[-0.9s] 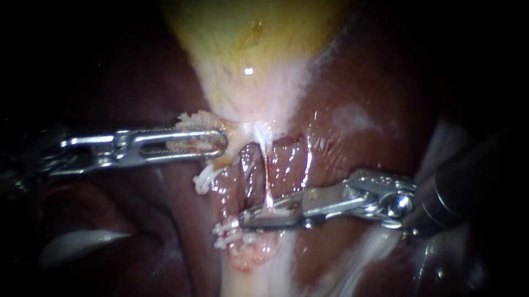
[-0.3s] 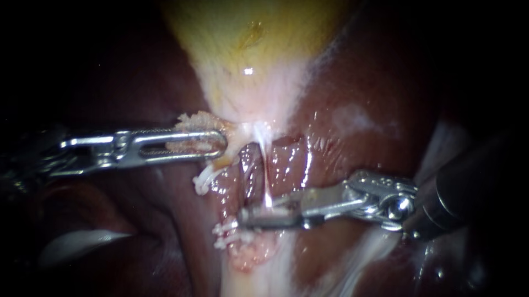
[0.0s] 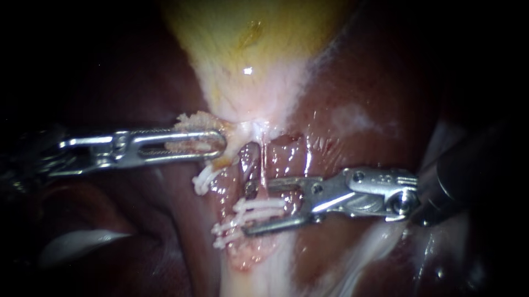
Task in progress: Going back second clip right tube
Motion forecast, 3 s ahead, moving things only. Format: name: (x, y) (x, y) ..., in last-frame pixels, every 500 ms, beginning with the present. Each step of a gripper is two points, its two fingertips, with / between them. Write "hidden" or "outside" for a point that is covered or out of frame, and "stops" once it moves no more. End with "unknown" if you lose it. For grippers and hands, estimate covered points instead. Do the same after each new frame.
white surgical clip: (260, 204) (264, 203) (264, 201) (266, 201) (267, 200) (268, 200) (271, 200)
clipped duct stump with ragged tissue: (212, 145) (212, 145) (212, 145) (218, 146) (223, 148) (230, 149) (239, 152)
left gripper: (226, 140)/(224, 147) (226, 140)/(224, 147) (226, 140)/(224, 147) (232, 141)/(230, 147) (238, 141)/(236, 148) (246, 142)/(244, 149) (256, 144)/(255, 151)
right gripper: (248, 185)/(245, 232) (254, 186)/(255, 232) (279, 175)/(281, 221) (294, 165)/(296, 214) (309, 155)/(311, 206) (321, 147)/(324, 200) (323, 148)/(326, 200)

